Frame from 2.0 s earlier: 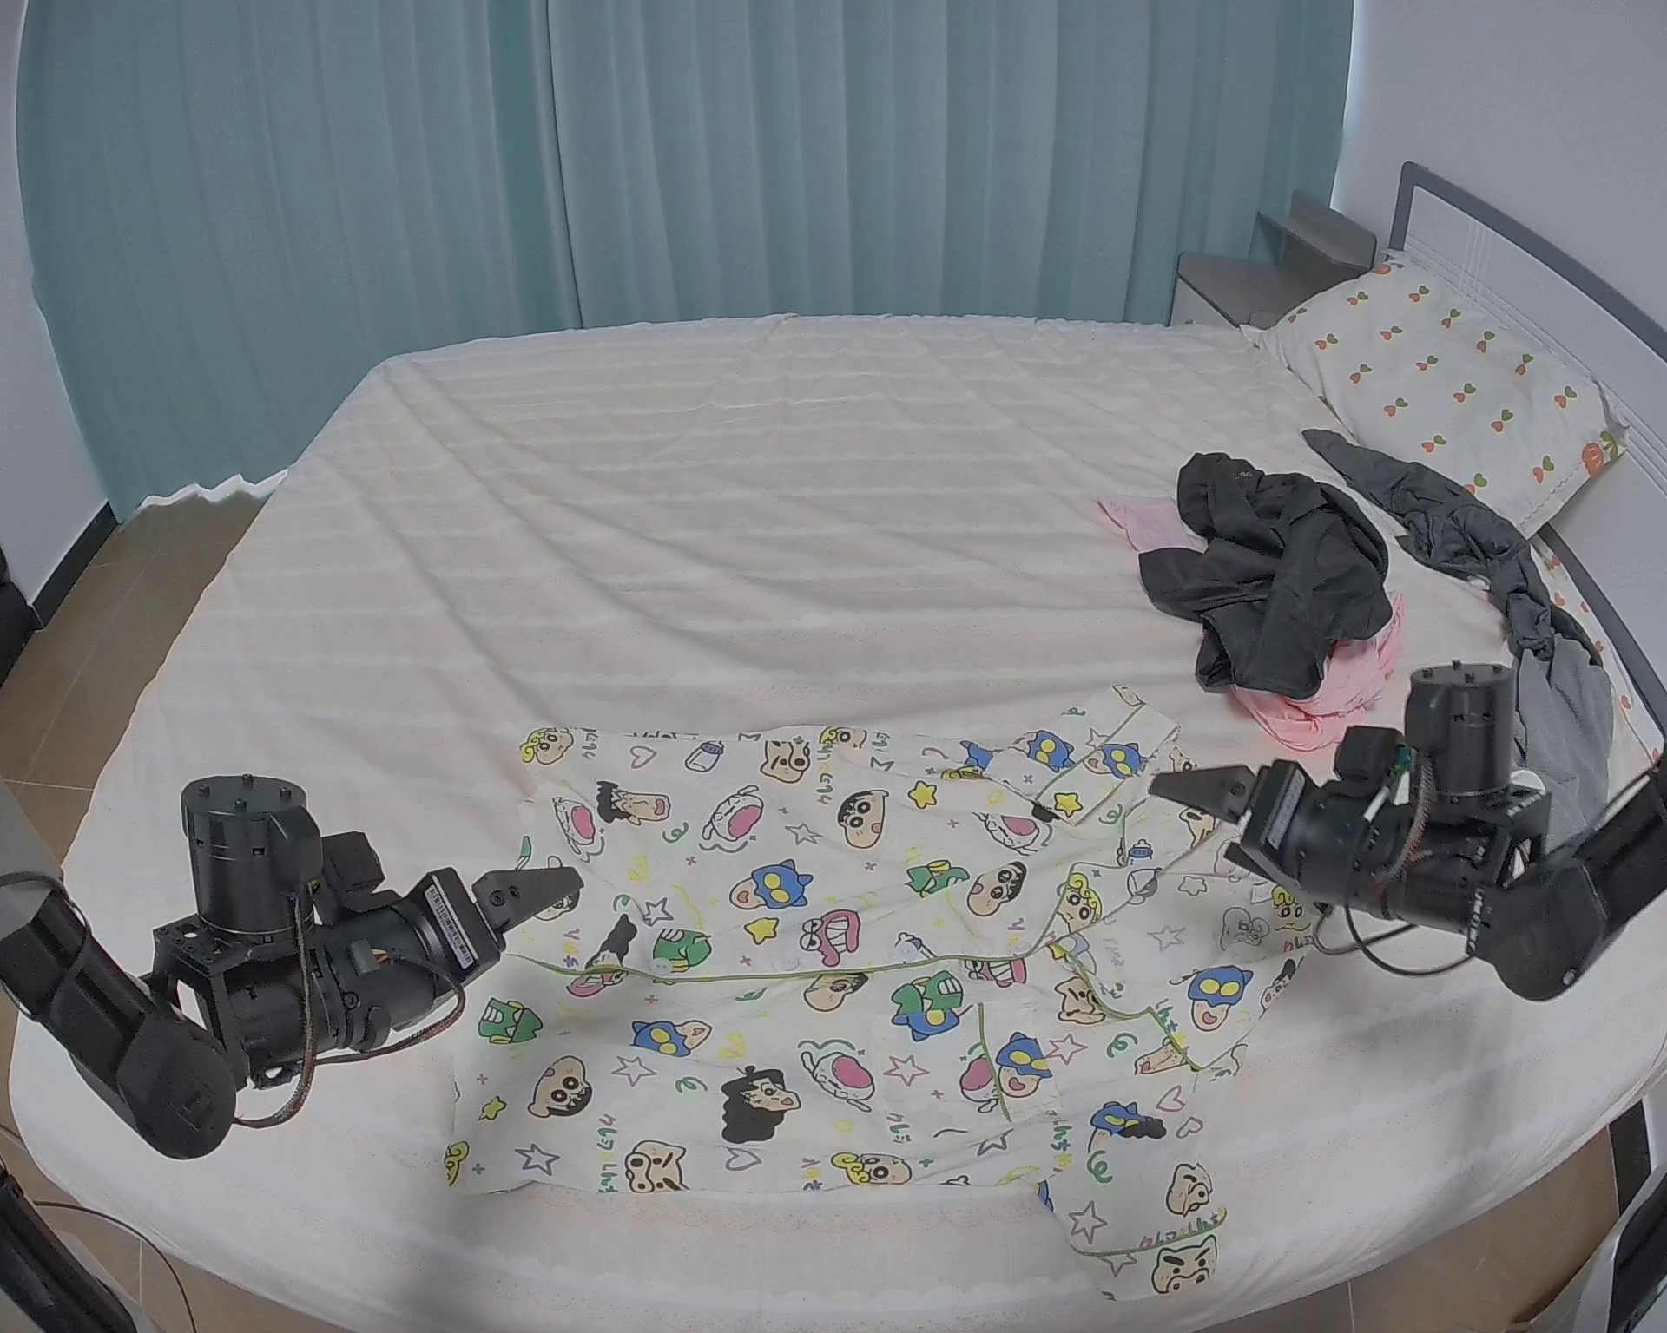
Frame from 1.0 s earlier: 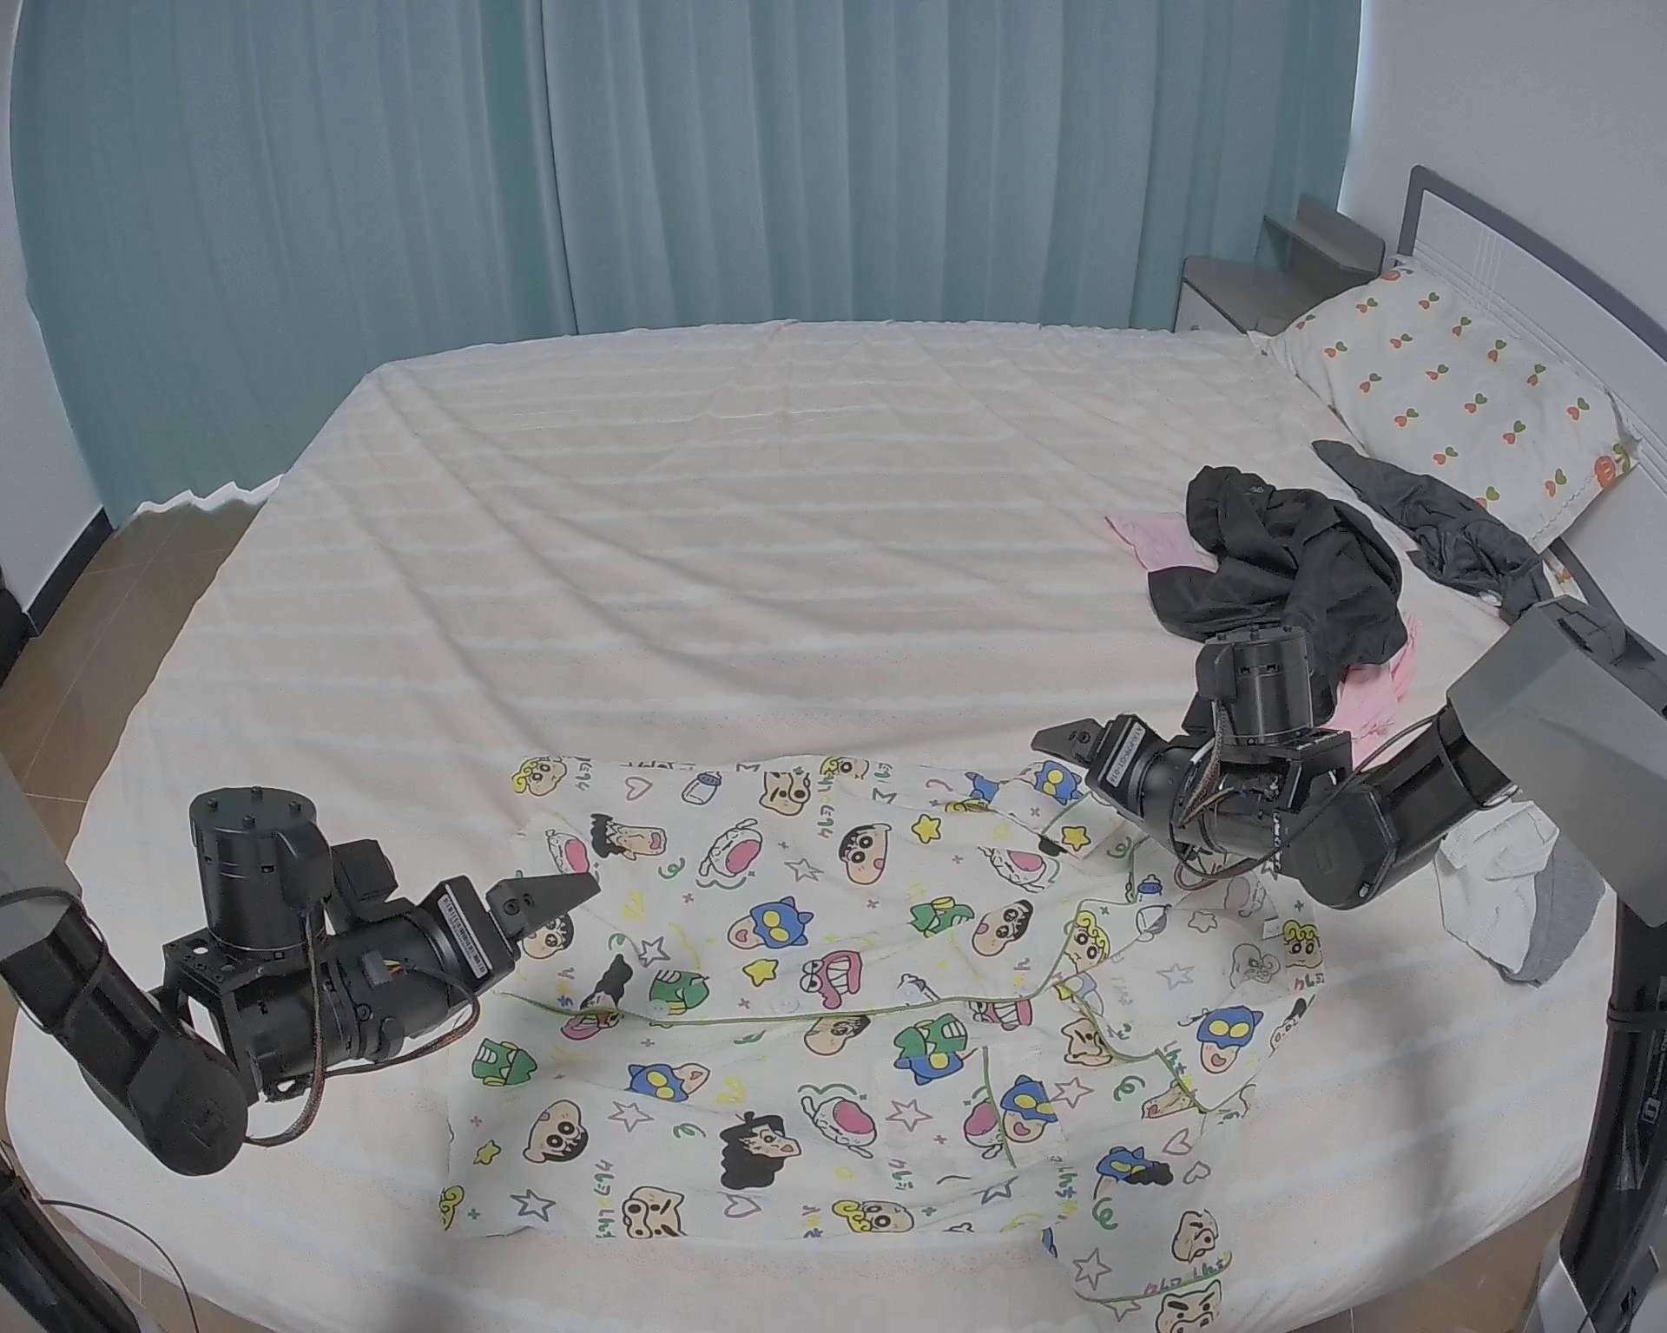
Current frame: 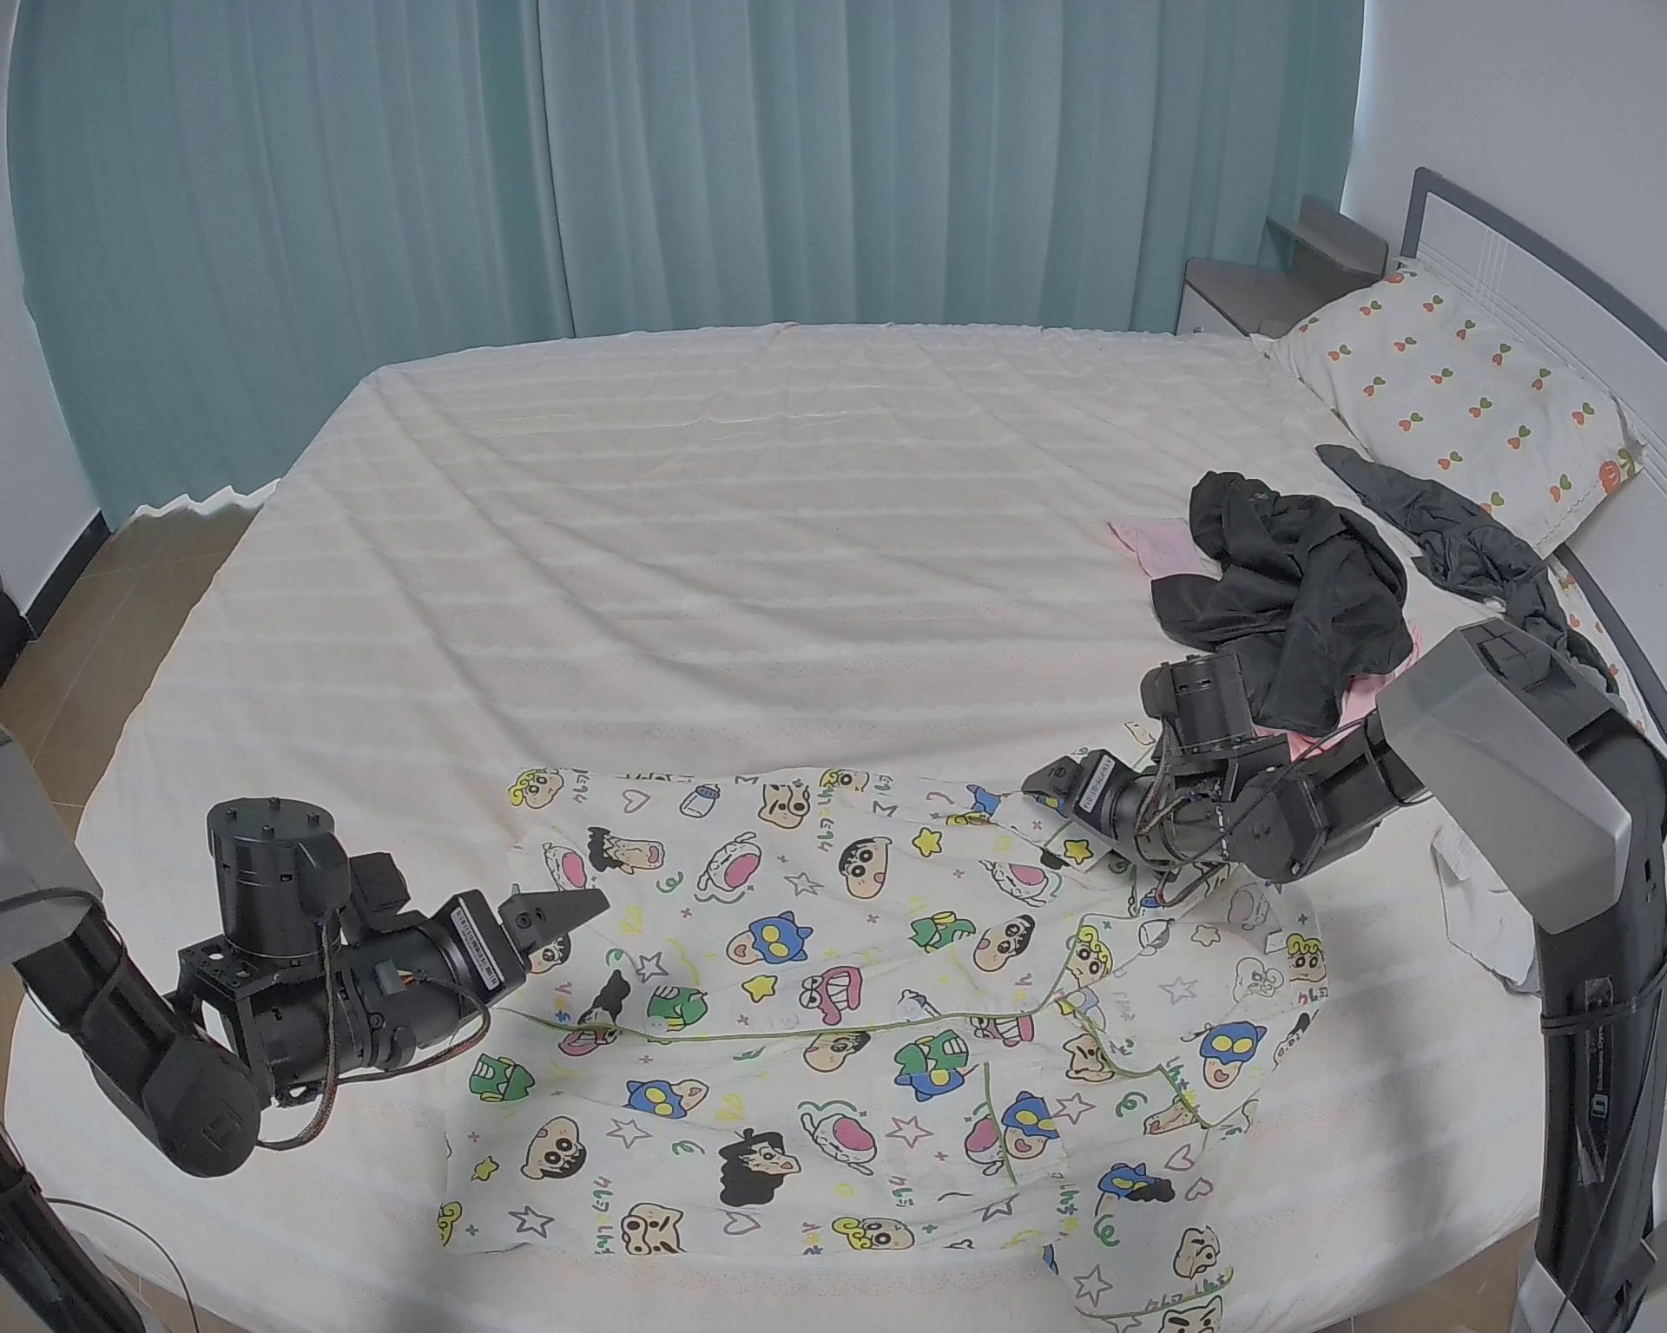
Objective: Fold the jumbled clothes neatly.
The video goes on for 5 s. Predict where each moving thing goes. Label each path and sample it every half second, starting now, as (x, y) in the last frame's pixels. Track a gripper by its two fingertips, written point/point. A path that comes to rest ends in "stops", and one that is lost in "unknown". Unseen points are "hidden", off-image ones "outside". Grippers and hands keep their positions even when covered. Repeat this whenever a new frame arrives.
robot's left gripper: (515, 967)/(600, 904) (520, 975)/(605, 913) (521, 977)/(607, 915) (516, 973)/(602, 910) (517, 972)/(603, 909) (521, 978)/(607, 915) (520, 979)/(606, 917) (521, 979)/(607, 917) (520, 979)/(607, 916) (501, 953)/(588, 888) (461, 856)/(552, 795)
robot's right gripper: (1030, 789)/(1113, 848) (1014, 619)/(1089, 686) (1038, 676)/(1113, 737) (1005, 601)/(1083, 669) (996, 658)/(1078, 723) (946, 695)/(1032, 752) (920, 716)/(1002, 775) (925, 584)/(1001, 651) (946, 594)/(1031, 648) (961, 698)/(1053, 734) (1114, 759)/(1199, 803)

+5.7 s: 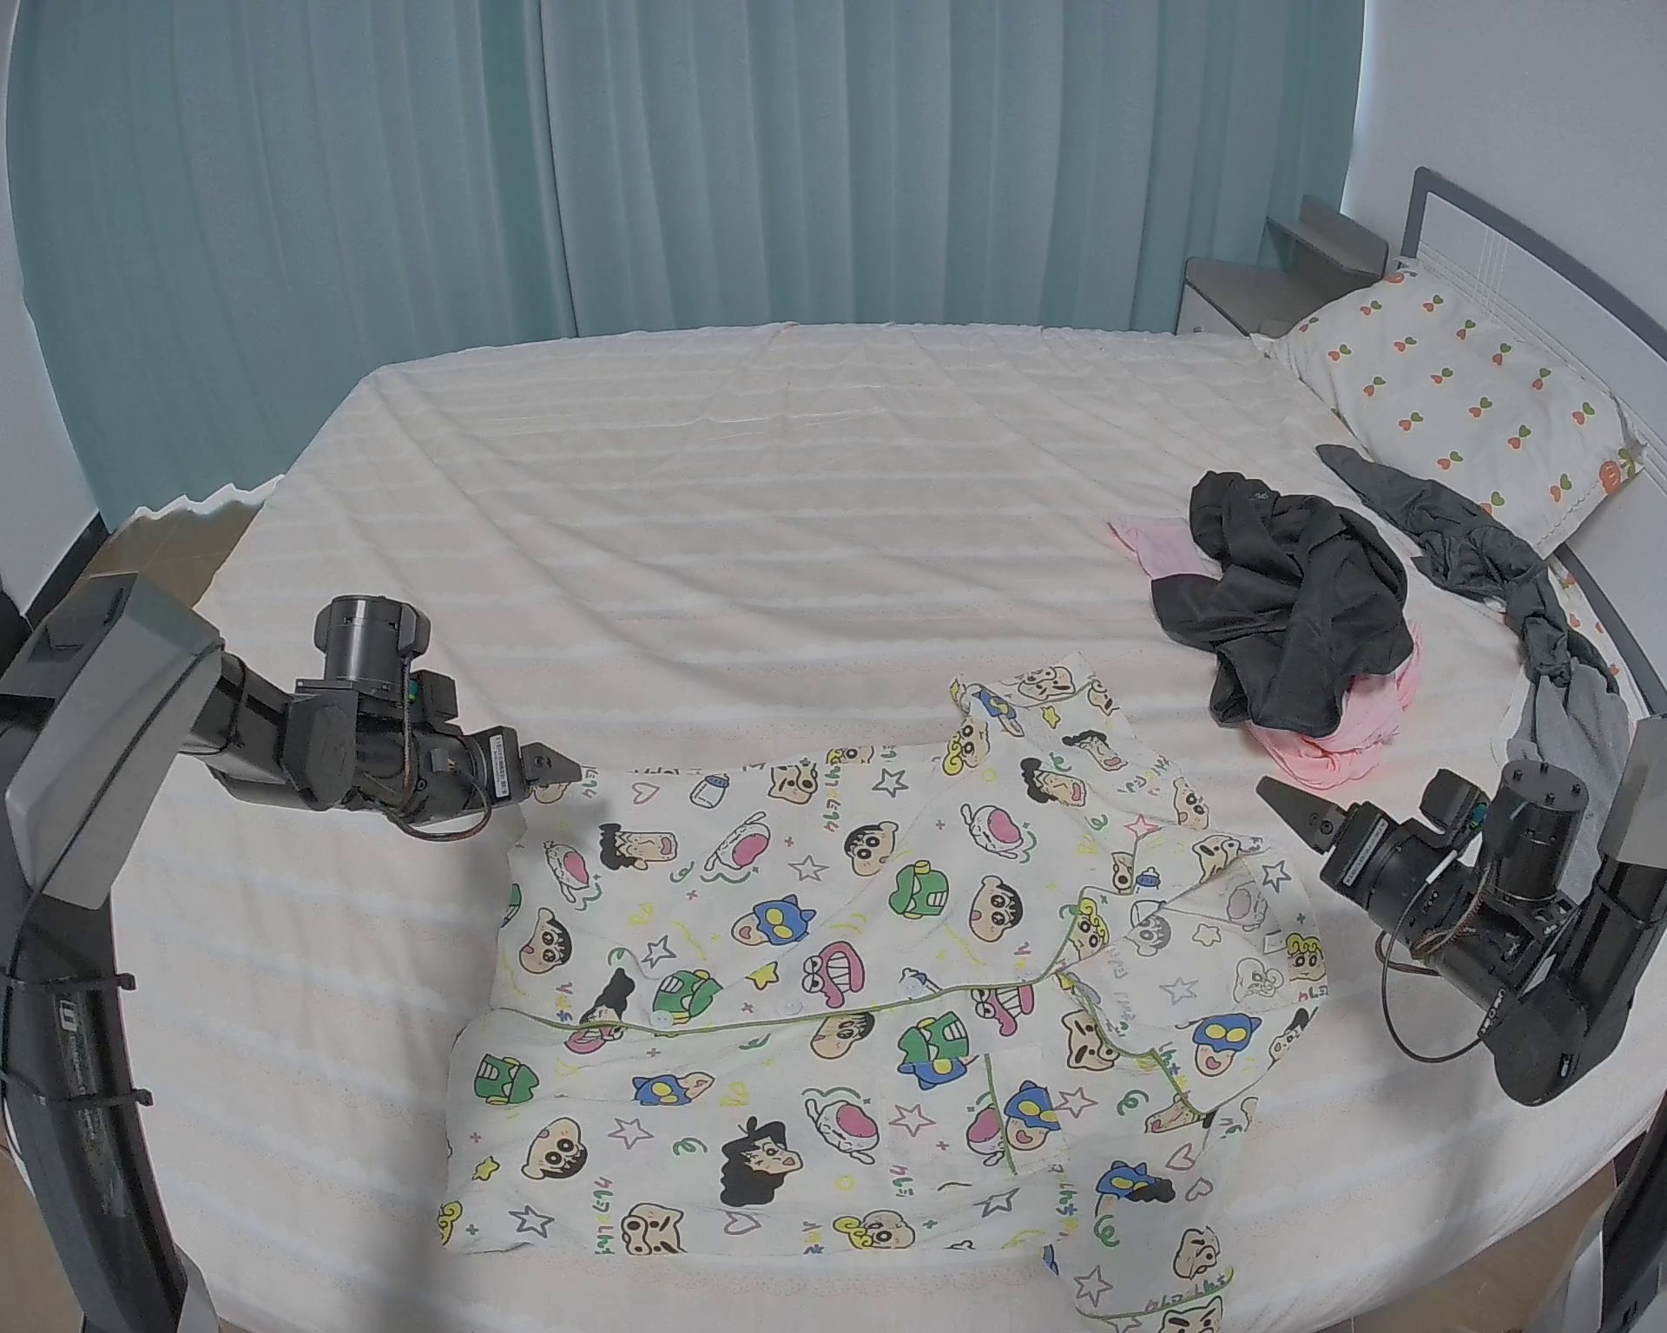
white cartoon-print pajama shirt: (901, 1002) (901, 1002) (901, 1002) (896, 1001) (890, 999) (886, 997) (886, 981) (886, 915) (886, 864) (886, 842) (886, 833)
robot's left gripper: (483, 801)/(576, 778) (510, 804)/(599, 781) (555, 798)/(559, 796) (511, 739)/(515, 738) (488, 713)/(494, 711) (443, 773)/(529, 726) (434, 906)/(525, 851) (484, 1112)/(568, 1030) (493, 1094)/(564, 991) (526, 1092)/(594, 989) (526, 1042)/(581, 937)
robot's right gripper: (1265, 786)/(1328, 831) (1269, 789)/(1329, 834) (1262, 793)/(1322, 838) (1259, 796)/(1320, 840) (1258, 797)/(1319, 841) (1259, 802)/(1319, 846) (1251, 825)/(1313, 865) (1235, 925)/(1303, 955) (1204, 981)/(1277, 1005) (1191, 998)/(1266, 1020) (1184, 1004)/(1260, 1024)

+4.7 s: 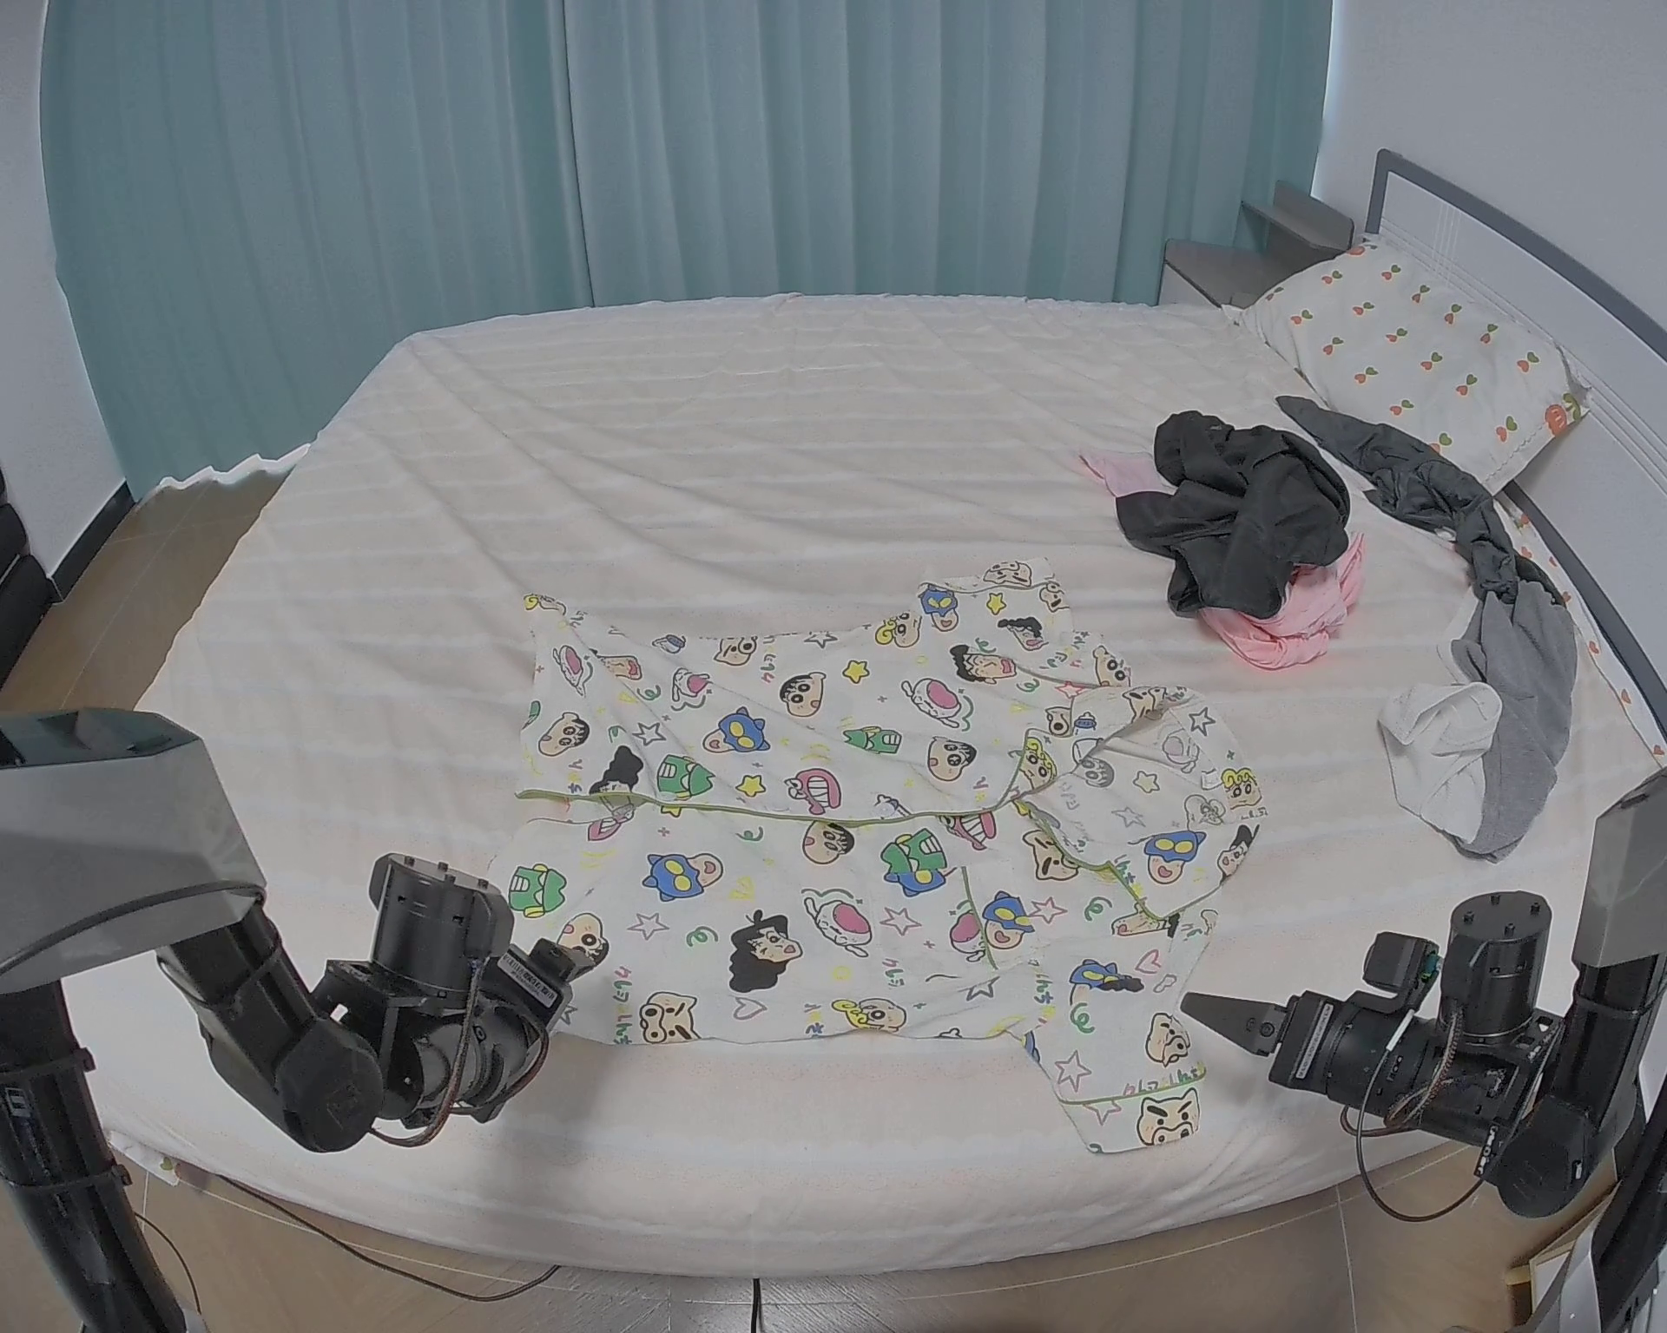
white cartoon-print pajama shirt: (886, 833) (886, 833) (884, 833) (879, 830) (873, 830) (867, 830) (863, 831) (864, 834) (866, 836) (867, 844) (867, 871)
robot's left gripper: (519, 1070)/(584, 969) (516, 1040)/(569, 935) (534, 999)/(536, 994) (488, 968)/(491, 963) (458, 979)/(461, 975) (422, 962)/(424, 957) (432, 970)/(435, 966) (440, 966)/(442, 962) (445, 972)/(447, 968) (461, 996)/(464, 992) (470, 1054)/(474, 1051)
robot's right gripper: (1189, 1000)/(1264, 1022) (1180, 1007)/(1256, 1026) (1176, 1013)/(1252, 1032) (1164, 1051)/(1243, 1069) (1142, 1103)/(1225, 1110) (1107, 1084)/(1187, 1084) (1079, 1097)/(1159, 1077) (1078, 1071)/(1144, 1038) (1079, 1079)/(1094, 1071) (1119, 1119)/(1122, 1118) (1142, 1187)/(1144, 1184)

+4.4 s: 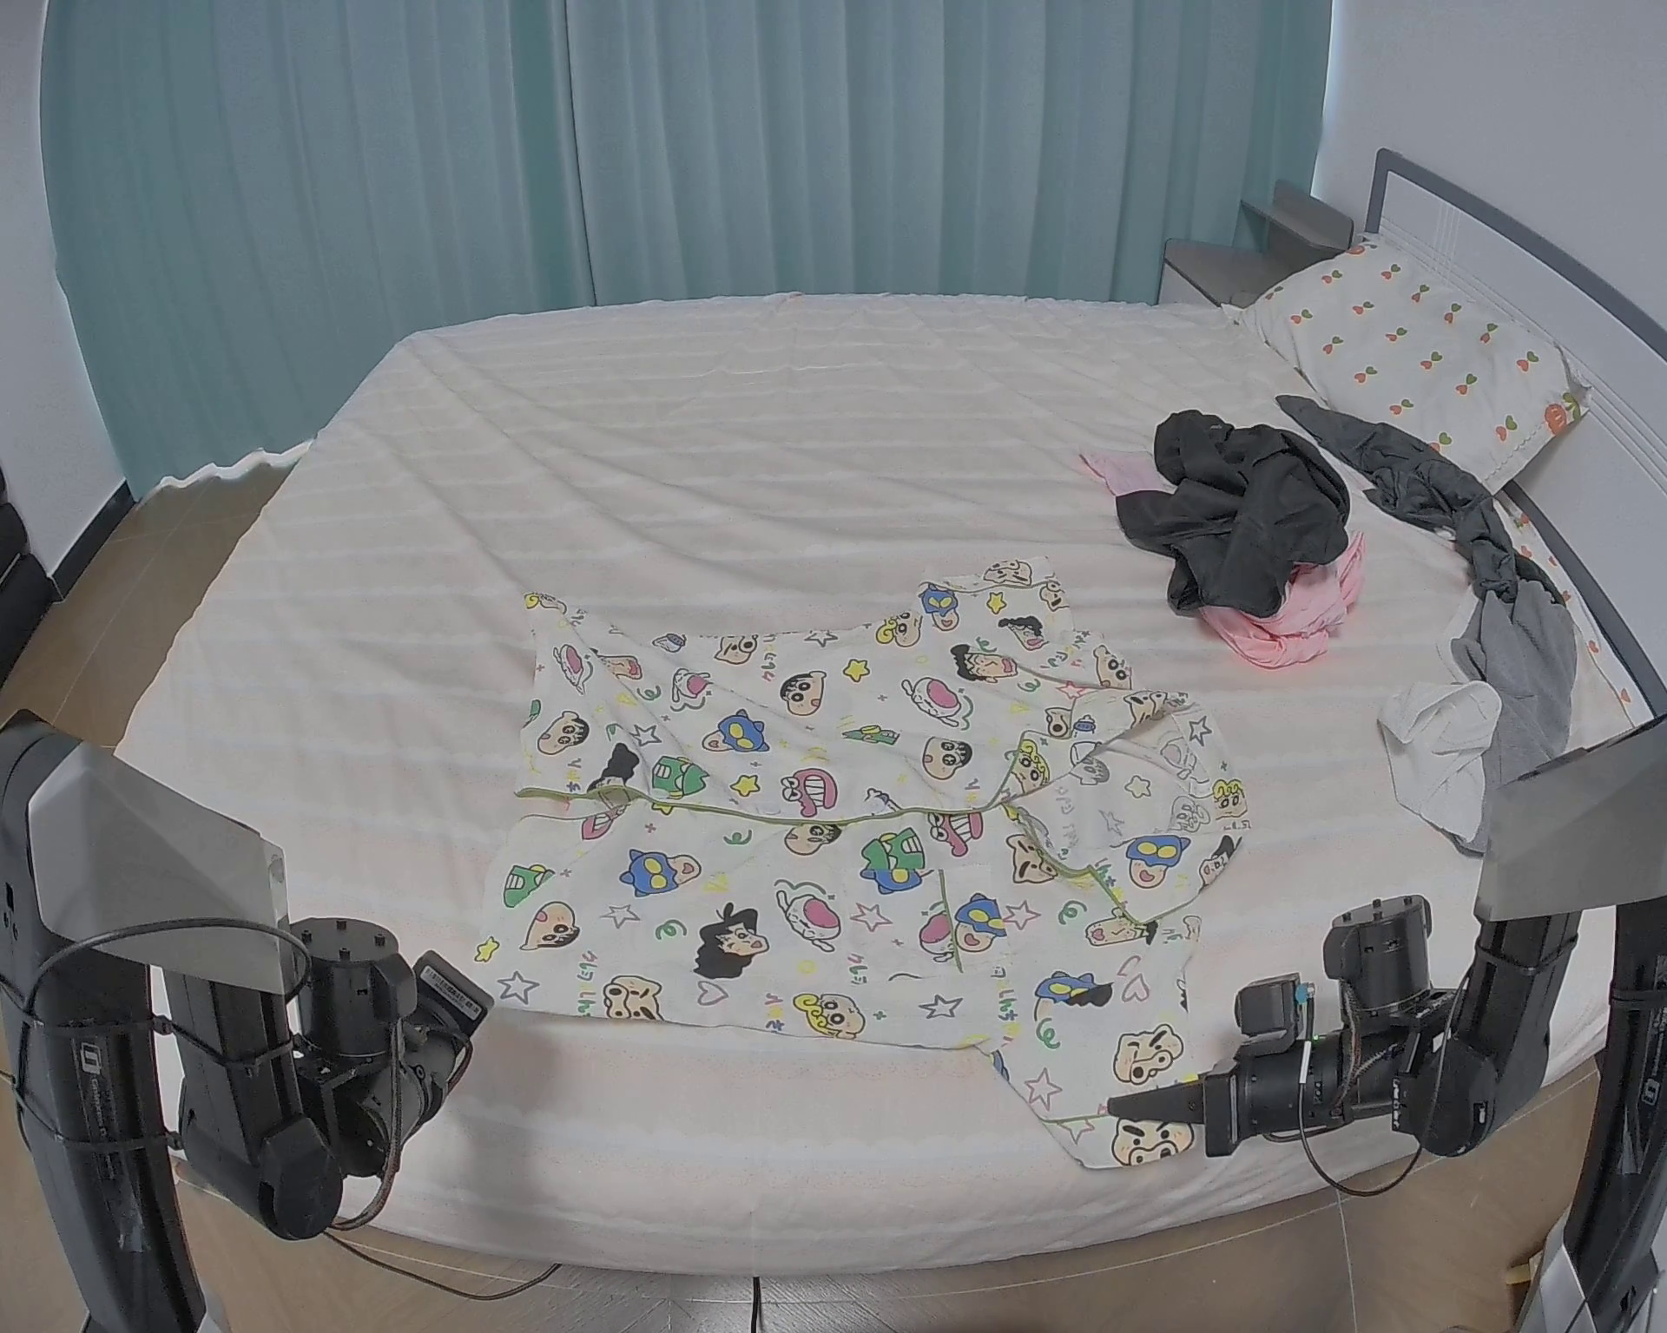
white cartoon-print pajama shirt: (867, 838) (867, 866) (867, 893) (868, 886) (869, 870) (870, 855) (868, 844) (865, 835) stops
robot's left gripper: (459, 990)/(462, 986) (471, 1040)/(475, 1037) (464, 1086)/(468, 1083) (463, 1125)/(467, 1122) (468, 1081)/(471, 1078) (464, 948)/(468, 945) (500, 853)/(504, 849) (507, 807)/(510, 803) (452, 830)/(518, 746) (460, 861)/(514, 773) (455, 853)/(538, 825)
robot's right gripper: (1112, 1105)/(1114, 1103) (1138, 1176)/(1140, 1174) (1146, 1209)/(1149, 1207) (1155, 1245)/(1157, 1243) (1162, 1192)/(1164, 1190) (1170, 1039)/(1172, 1038) (1149, 928)/(1151, 928) (1136, 856)/(1139, 857) (1131, 840)/(1183, 860) (1157, 791)/(1201, 833) (1141, 817)/(1185, 859)

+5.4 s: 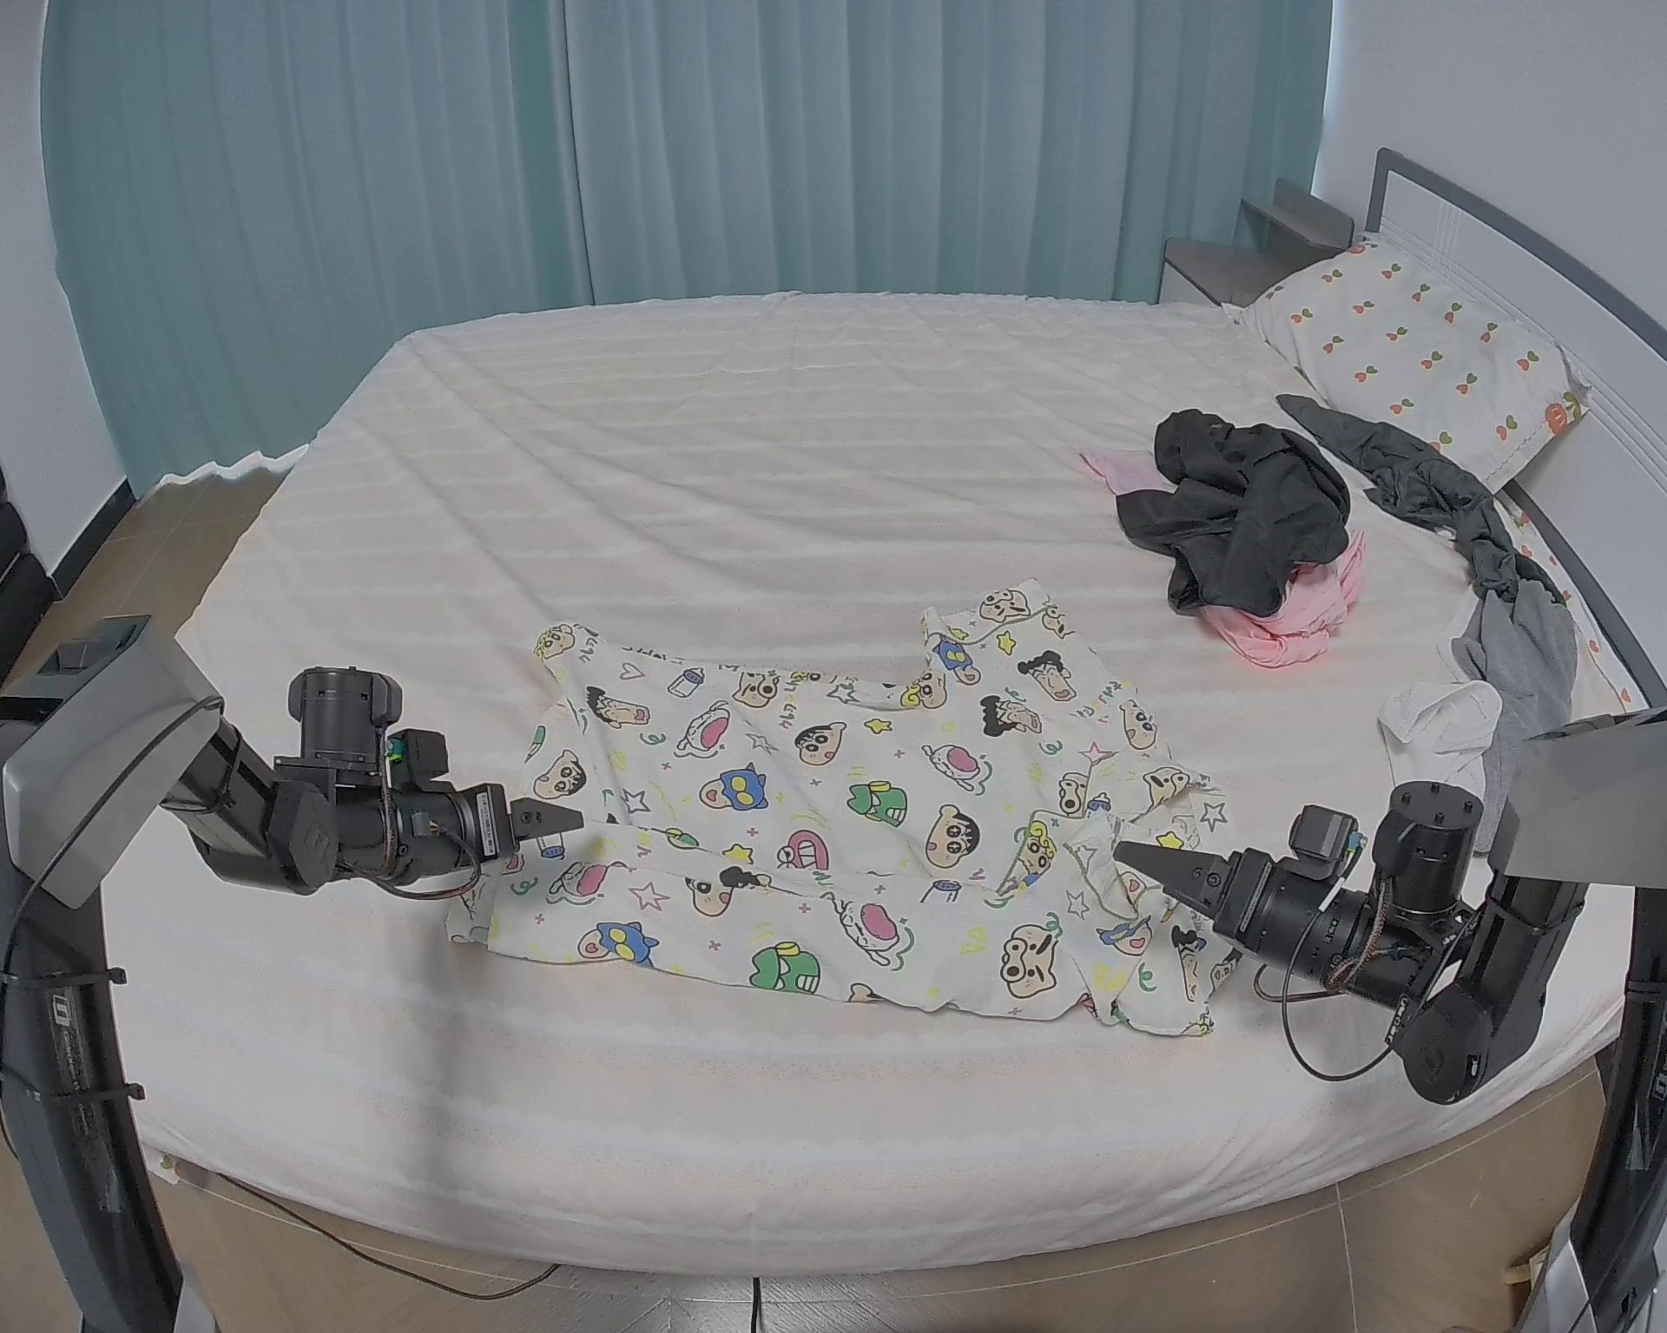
robot's left gripper: (497, 844)/(579, 824) (510, 864)/(592, 844) (546, 873)/(549, 873) (534, 869)/(537, 868) (505, 872)/(590, 846) (516, 860)/(601, 824) (512, 882)/(592, 855) (522, 884)/(589, 857) (530, 872)/(533, 871) (498, 834)/(501, 832) (513, 834)/(516, 832)

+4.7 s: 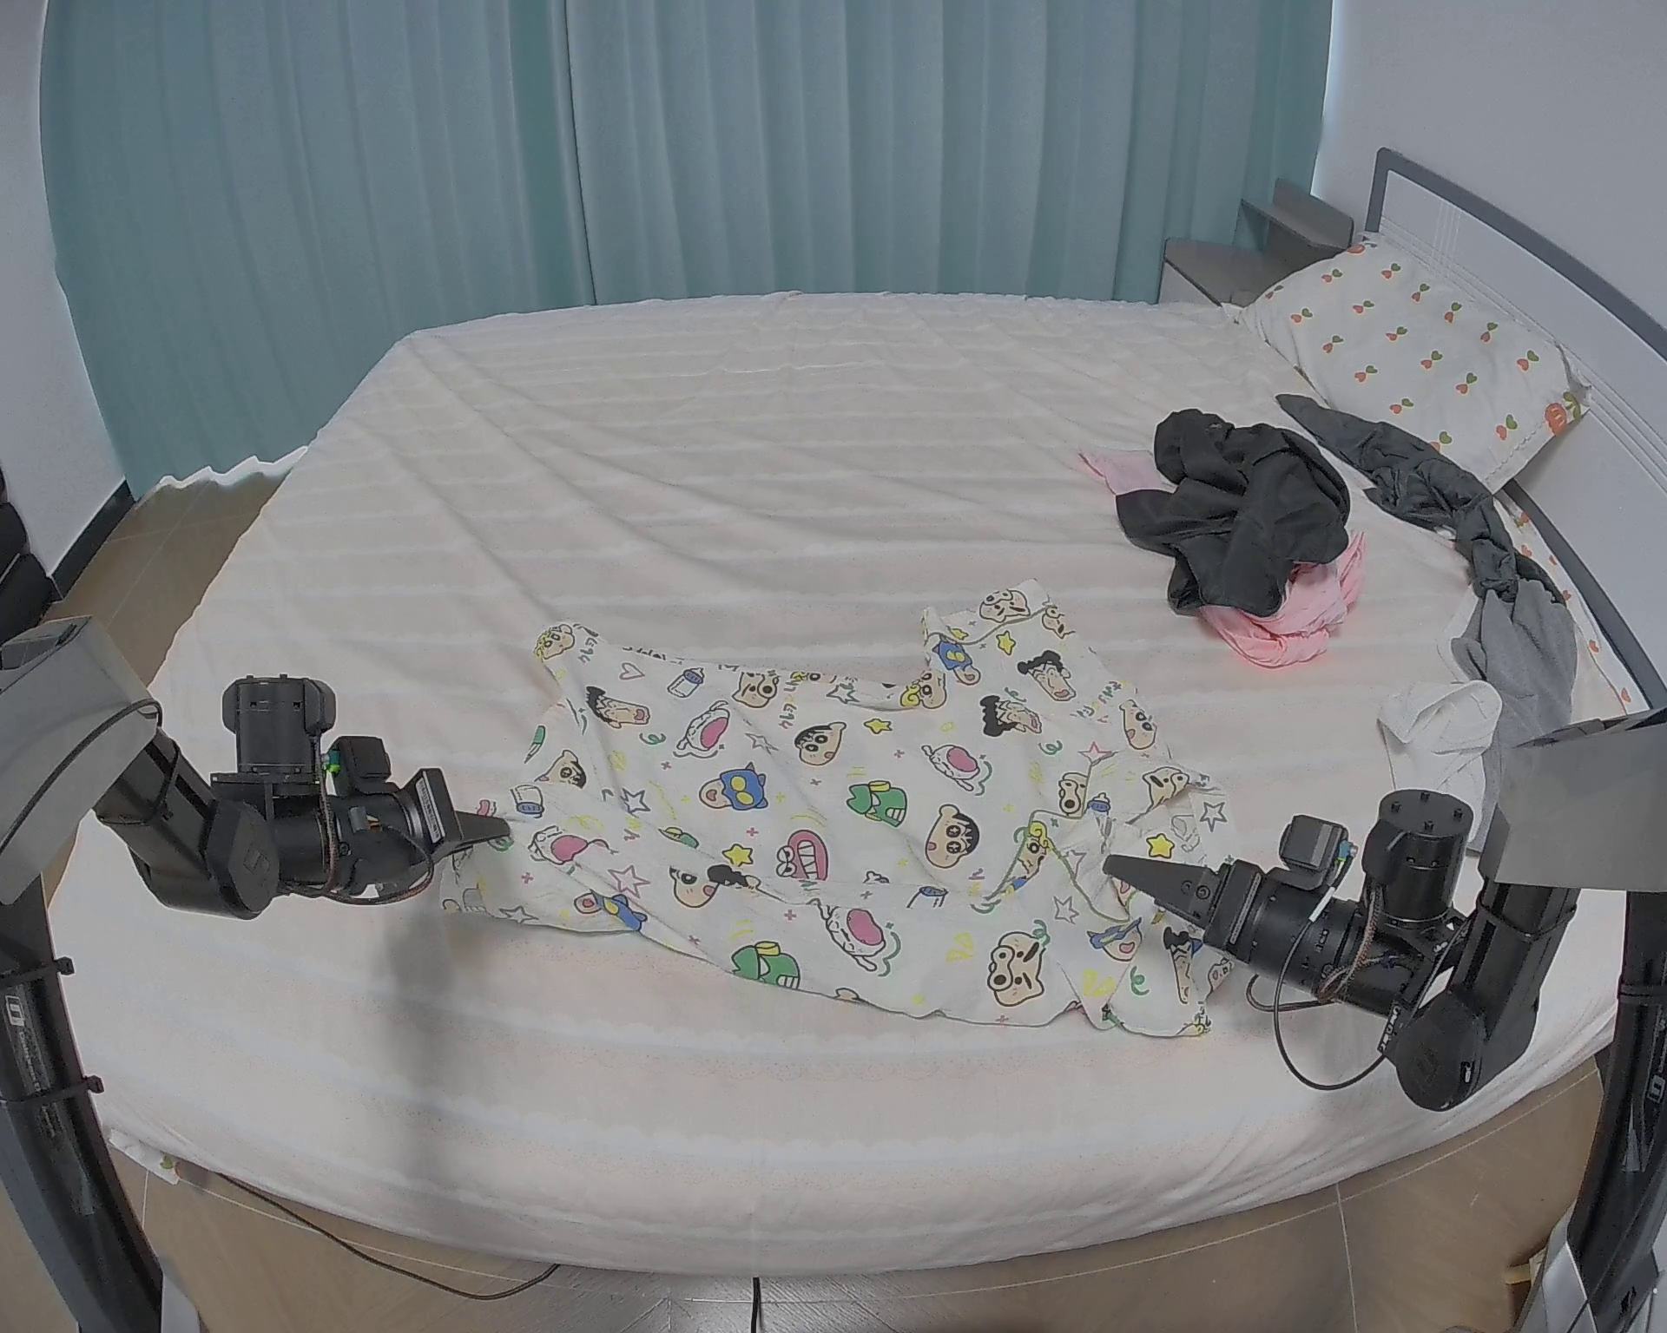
robot's left gripper: (499, 831)/(502, 829) (506, 830)/(509, 828) (495, 870)/(570, 832) (534, 875)/(592, 842) (530, 839)/(533, 837) (502, 792)/(505, 790) (498, 770)/(500, 767) (488, 866)/(490, 863) (466, 937)/(468, 933) (457, 968)/(458, 965) (458, 972)/(458, 969)
robot's right gripper: (1110, 863)/(1159, 897) (1110, 864)/(1159, 897) (1107, 869)/(1158, 901) (1106, 871)/(1157, 903) (1106, 872)/(1156, 904) (1106, 873)/(1156, 904) (1105, 874)/(1156, 905) (1111, 848)/(1164, 884) (1101, 834)/(1177, 882) (1132, 798)/(1216, 834) (1100, 860)/(1155, 872)

